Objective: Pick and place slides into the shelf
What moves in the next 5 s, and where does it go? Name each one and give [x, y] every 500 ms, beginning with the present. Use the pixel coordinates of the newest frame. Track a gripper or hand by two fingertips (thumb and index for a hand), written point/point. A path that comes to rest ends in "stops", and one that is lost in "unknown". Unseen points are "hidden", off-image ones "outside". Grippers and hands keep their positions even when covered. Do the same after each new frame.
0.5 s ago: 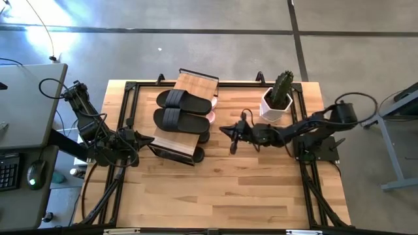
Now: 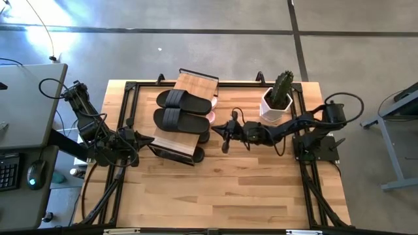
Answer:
robot's left gripper: [155, 139]/[155, 140] [155, 139]/[155, 140] [155, 139]/[155, 140] [155, 140]/[155, 141] [134, 163]/[134, 163] [131, 183]/[131, 183] [131, 172]/[131, 172] [135, 142]/[135, 142] [132, 135]/[132, 135] [132, 135]/[132, 135] [139, 140]/[139, 140]
robot's right gripper: [211, 128]/[211, 128] [206, 128]/[206, 128] [207, 127]/[207, 127] [214, 126]/[214, 126] [257, 135]/[257, 135] [262, 169]/[262, 169] [245, 158]/[245, 158] [249, 135]/[249, 135] [271, 125]/[271, 125] [290, 122]/[290, 122] [285, 124]/[285, 124]

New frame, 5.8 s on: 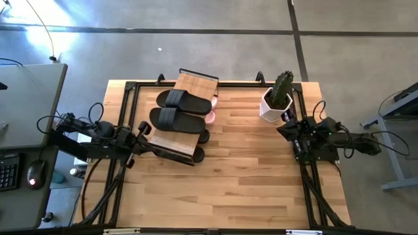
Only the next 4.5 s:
human hand: outside outside outside outside outside outside outside [5, 190]/[16, 174] [14, 184]/[26, 169] [20, 180]/[32, 165]
robot's right gripper: [277, 129]/[277, 129] [265, 136]/[265, 136] stops

